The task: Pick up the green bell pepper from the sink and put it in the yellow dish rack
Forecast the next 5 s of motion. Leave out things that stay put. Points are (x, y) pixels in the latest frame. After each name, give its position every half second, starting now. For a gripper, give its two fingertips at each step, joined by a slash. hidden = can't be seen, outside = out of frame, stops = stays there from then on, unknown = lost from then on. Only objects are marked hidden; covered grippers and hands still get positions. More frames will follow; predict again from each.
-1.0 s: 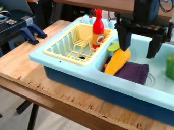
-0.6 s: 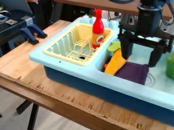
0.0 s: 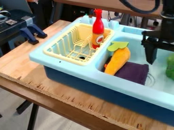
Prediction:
green bell pepper: (173, 67) (173, 67) (173, 67) (173, 67) (172, 58) (171, 48) (164, 30) (118, 6) (81, 1) (78, 15) (74, 30)
black robot gripper: (151, 64)/(173, 71) (156, 55)/(173, 62) (165, 52)/(173, 58) (166, 56)/(173, 63) (168, 48)/(173, 53) (170, 38)/(173, 41) (160, 19)/(167, 20) (114, 0)/(120, 0) (78, 0)/(83, 0) (75, 10)/(79, 10) (71, 25)/(76, 25)

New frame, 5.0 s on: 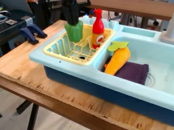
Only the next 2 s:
green bell pepper: (74, 30) (77, 34) (80, 34) stops
black robot gripper: (71, 25)/(76, 25) (74, 28)/(78, 28) (78, 27)/(82, 27) (77, 27)/(85, 27) (74, 28)/(89, 26)

